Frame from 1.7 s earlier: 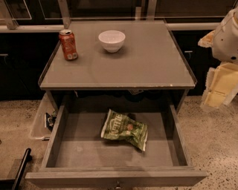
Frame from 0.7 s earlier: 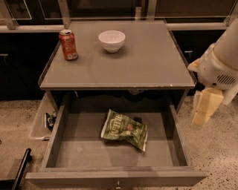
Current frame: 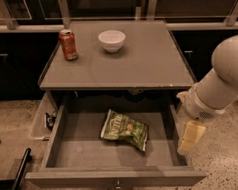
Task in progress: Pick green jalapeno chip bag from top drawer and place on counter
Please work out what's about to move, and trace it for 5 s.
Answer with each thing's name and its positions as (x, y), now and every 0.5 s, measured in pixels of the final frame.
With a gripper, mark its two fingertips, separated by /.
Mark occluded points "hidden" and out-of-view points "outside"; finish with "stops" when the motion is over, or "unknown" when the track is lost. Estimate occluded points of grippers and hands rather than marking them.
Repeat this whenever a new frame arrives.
robot gripper: (177, 95)/(181, 152) (173, 103)/(177, 158) (168, 109)/(169, 161) (162, 114)/(160, 162) (152, 117)/(149, 163) (147, 116)/(145, 162) (143, 114)/(139, 158) (139, 112)/(133, 154) (134, 111)/(127, 151) (131, 110)/(123, 150) (128, 114)/(122, 144)

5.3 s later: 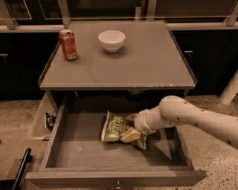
green jalapeno chip bag: (124, 130) (126, 130) (127, 130) (130, 127) (135, 119) (141, 111) (150, 96) (149, 93) (147, 82) (146, 61) (146, 52)
robot gripper: (126, 118)/(121, 139) (125, 121)/(122, 135) (125, 121)/(123, 133) (127, 118)/(125, 129) (133, 110)/(130, 121) (138, 102)/(136, 114) (147, 87)/(144, 99) (146, 83)/(144, 95) (144, 72)/(142, 84) (142, 50)/(141, 63) (143, 42)/(142, 55)

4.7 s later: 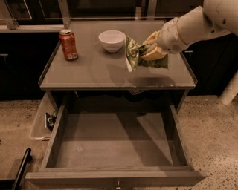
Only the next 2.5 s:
green jalapeno chip bag: (146, 55) (146, 51) (148, 52) (150, 56) (150, 58) (150, 58)
robot gripper: (142, 44)/(141, 57) (144, 41)/(142, 54) (146, 43)/(144, 55) (149, 48)/(146, 58) (149, 49)/(146, 59) (149, 49)/(146, 60)

